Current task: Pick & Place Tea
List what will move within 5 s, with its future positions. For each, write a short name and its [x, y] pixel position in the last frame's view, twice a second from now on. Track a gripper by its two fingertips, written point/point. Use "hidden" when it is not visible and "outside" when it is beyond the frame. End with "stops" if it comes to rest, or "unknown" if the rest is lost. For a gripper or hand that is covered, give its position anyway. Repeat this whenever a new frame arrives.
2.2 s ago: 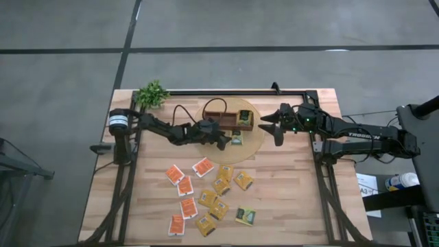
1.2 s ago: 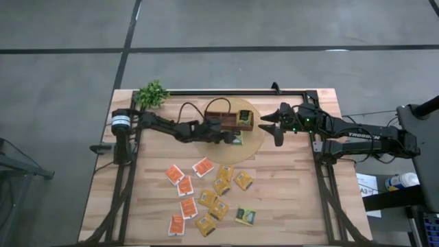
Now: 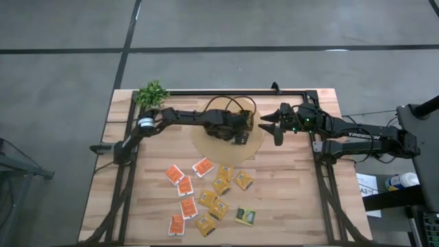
robot's left gripper: [226, 136]/[237, 139] [225, 135]/[235, 137] [226, 137]/[234, 139] [228, 138]/[233, 139] [231, 136]/[235, 137] [231, 136]/[239, 139] [231, 136]/[239, 138] [227, 137]/[235, 139] [228, 139]/[232, 140] [230, 139]/[231, 139] [235, 138]/[235, 138]
robot's right gripper: [258, 125]/[260, 118] [258, 125]/[260, 118] [258, 125]/[260, 118] [258, 125]/[260, 119] [259, 125]/[261, 119] [271, 131]/[273, 124] [275, 131]/[276, 124] stops

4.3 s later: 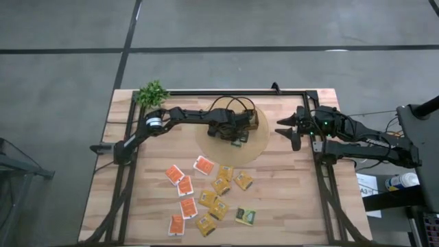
green tea bag: [238, 140] [240, 141] [242, 143] [242, 143] [242, 143] [241, 143] [241, 143] [241, 143] [241, 143] [244, 145] [247, 147]
robot's left gripper: [230, 140]/[230, 140] [234, 138]/[234, 138] [237, 137]/[237, 137] [237, 137]/[237, 137] [244, 138]/[246, 139] [239, 140]/[245, 143] [234, 138]/[240, 141] [233, 139]/[239, 142] [231, 142]/[236, 145] [234, 146]/[234, 146] [241, 145]/[241, 145]

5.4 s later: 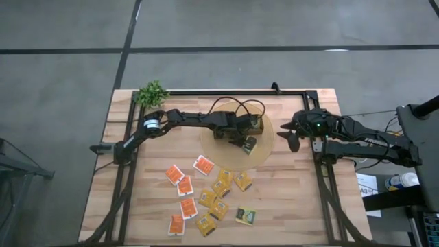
robot's right gripper: [277, 134]/[280, 128] [272, 144]/[274, 138] [269, 146]/[271, 140] [267, 147]/[269, 140] [267, 145]/[270, 138] [267, 155]/[267, 144] [262, 153]/[262, 142] [259, 151]/[259, 141] [258, 147]/[259, 137] [257, 148]/[256, 140] [254, 145]/[254, 145]

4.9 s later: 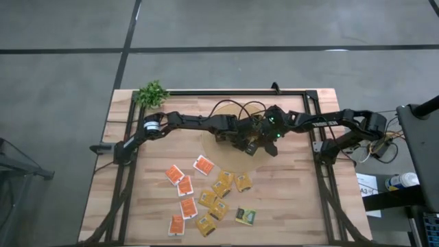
green tea bag: [250, 148] [251, 145] [256, 136] [258, 127] [257, 124] stops
robot's left gripper: [246, 148]/[246, 148] [246, 148]/[246, 148] [247, 136]/[247, 136] [232, 133]/[232, 133] [219, 129]/[219, 129] [213, 128]/[213, 128] [213, 128]/[213, 128] [213, 128]/[213, 128] [213, 128]/[213, 128] [213, 128]/[213, 128] [213, 140]/[213, 140]
robot's right gripper: [254, 146]/[254, 144] [256, 145]/[256, 145] [261, 134]/[261, 134] [262, 127]/[262, 127] [261, 121]/[261, 121] [255, 120]/[255, 120] [257, 121]/[257, 121] [257, 124]/[257, 124] [255, 125]/[254, 120] [257, 120]/[256, 113] [259, 140]/[257, 133]

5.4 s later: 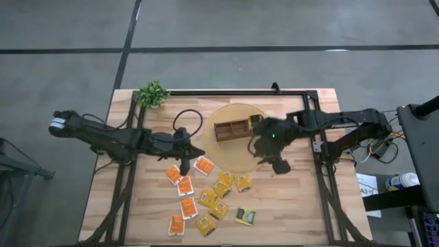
robot's left gripper: [204, 152]/[204, 152] [193, 151]/[193, 151] [190, 151]/[190, 151] [188, 156]/[188, 156] stops
robot's right gripper: [258, 164]/[255, 158] [246, 189]/[243, 183] [240, 206]/[232, 196] [237, 215]/[228, 207] [245, 218]/[236, 212] [247, 215]/[238, 209] [243, 214]/[234, 209] [243, 214]/[234, 209] [244, 214]/[234, 209] [242, 211]/[238, 209] [239, 205]/[239, 205]

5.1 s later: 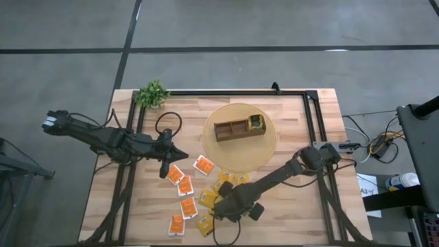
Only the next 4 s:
robot's right gripper: [239, 201]/[239, 201] [238, 160]/[238, 160] [255, 117]/[255, 117] [262, 113]/[262, 113] [258, 115]/[258, 115] [255, 118]/[255, 118] stops

